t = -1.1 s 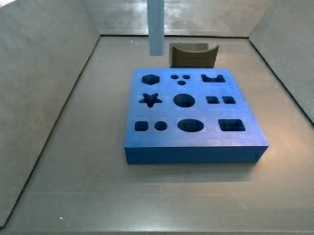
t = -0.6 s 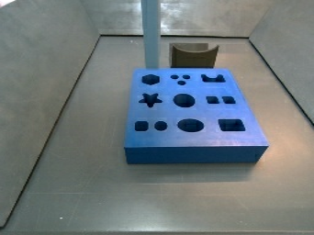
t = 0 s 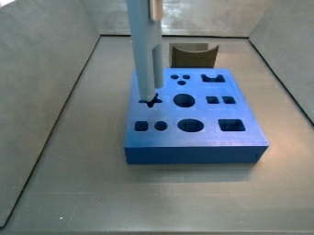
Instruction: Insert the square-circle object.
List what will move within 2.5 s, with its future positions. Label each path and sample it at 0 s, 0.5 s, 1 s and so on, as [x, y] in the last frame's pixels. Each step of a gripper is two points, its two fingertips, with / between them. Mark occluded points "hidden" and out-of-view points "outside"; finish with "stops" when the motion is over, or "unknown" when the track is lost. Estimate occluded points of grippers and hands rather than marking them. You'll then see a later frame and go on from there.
light blue square-circle peg: [146, 35] [142, 47] [137, 54] [138, 67] [146, 86] [148, 94]
gripper: [159, 18]/[133, 15] [151, 30]/[132, 24] [140, 40]/[131, 30] [134, 58]/[133, 45] [143, 76]/[144, 61] [145, 97]/[148, 81]

